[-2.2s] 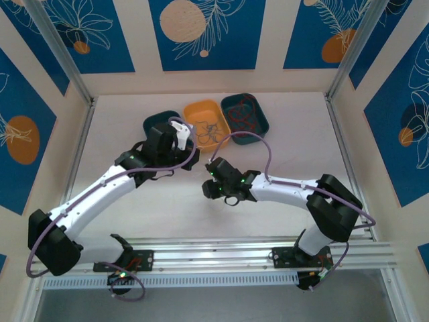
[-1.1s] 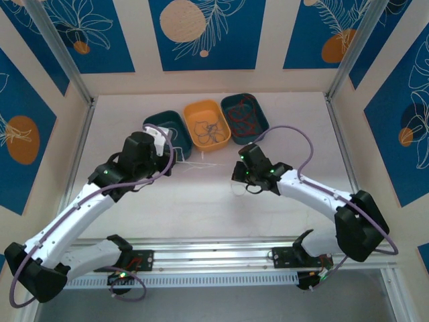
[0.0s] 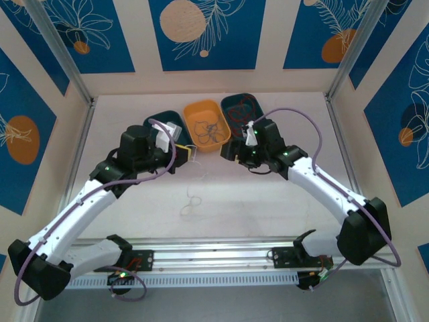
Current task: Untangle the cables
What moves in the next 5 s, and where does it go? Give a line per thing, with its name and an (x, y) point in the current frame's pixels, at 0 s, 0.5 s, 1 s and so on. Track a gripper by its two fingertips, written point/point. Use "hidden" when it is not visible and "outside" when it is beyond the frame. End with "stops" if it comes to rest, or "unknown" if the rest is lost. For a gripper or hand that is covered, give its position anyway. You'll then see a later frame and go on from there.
white cable: (195, 173) (196, 174) (196, 174) (196, 173) (195, 170) (188, 163) (165, 160) (142, 156) (143, 146) (149, 134) (151, 121)
white cable: (192, 197) (194, 199) (194, 199) (195, 196) (207, 181) (229, 172) (253, 171) (276, 171) stops
robot's left gripper: (189, 151)/(190, 151) (191, 150)/(191, 150) (192, 150)/(192, 151) (192, 152)/(193, 152) (183, 152)/(183, 152) (168, 148)/(168, 148) (145, 138)/(145, 138) (128, 127)/(128, 127) (129, 97)/(129, 97) (131, 75)/(131, 75) (118, 55)/(118, 55)
robot's right gripper: (222, 153)/(233, 157) (211, 164)/(222, 171) (201, 171)/(212, 177) (198, 171)/(205, 176) (220, 170)/(221, 170) (246, 169)/(246, 169) (273, 170)/(273, 170) (291, 174)/(291, 174) stops

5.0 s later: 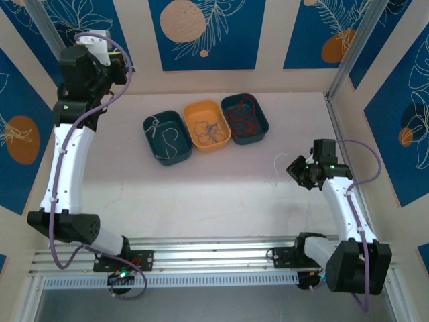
white cable: (151, 121) (156, 129) (164, 131) (169, 134) (170, 136) stops
white cable: (279, 172) (277, 172) (277, 170) (277, 170) (277, 168) (276, 166) (274, 165) (268, 162) (253, 154) (219, 135) (201, 136)
robot's left gripper: (118, 56)/(119, 56) (131, 66)/(131, 66) (146, 87)/(146, 87) (155, 114)/(155, 114) (156, 129)/(156, 129) (154, 125)/(161, 124) (149, 122)/(167, 120) (129, 126)/(153, 122) (118, 158)/(142, 151) (116, 175)/(138, 166) (116, 177)/(138, 167)
robot's right gripper: (291, 172)/(291, 172) (289, 172)/(290, 172) (288, 170)/(288, 171) (288, 170)/(289, 171) (290, 169)/(290, 169) (288, 166)/(289, 166) (287, 165)/(287, 165) (283, 162)/(283, 162) (266, 152)/(266, 152) (225, 120)/(225, 120) (181, 110)/(181, 110)

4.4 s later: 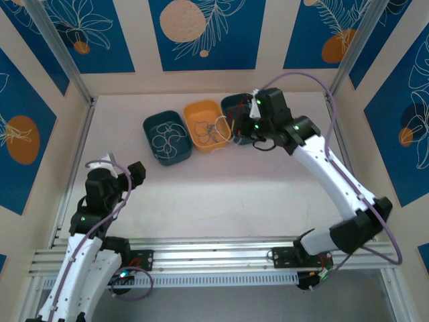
white cable: (223, 134) (205, 136) (187, 138) (169, 140) stops
robot's left gripper: (116, 173)/(138, 164) (116, 177)/(138, 167) (116, 177)/(138, 168) (116, 178)/(139, 169) (113, 177)/(137, 168) (111, 169)/(135, 162) (117, 163)/(142, 159) (120, 158)/(144, 156) (125, 160)/(147, 160) (124, 156)/(147, 157) (125, 156)/(147, 156)
robot's right gripper: (236, 127)/(236, 127) (188, 109)/(188, 109) (169, 123)/(173, 122) (168, 124)/(176, 122) (193, 126)/(210, 121) (259, 146)/(284, 149) (278, 158)/(303, 162) (283, 153)/(307, 157) (285, 150)/(309, 154) (279, 149)/(301, 151) (273, 151)/(294, 151)

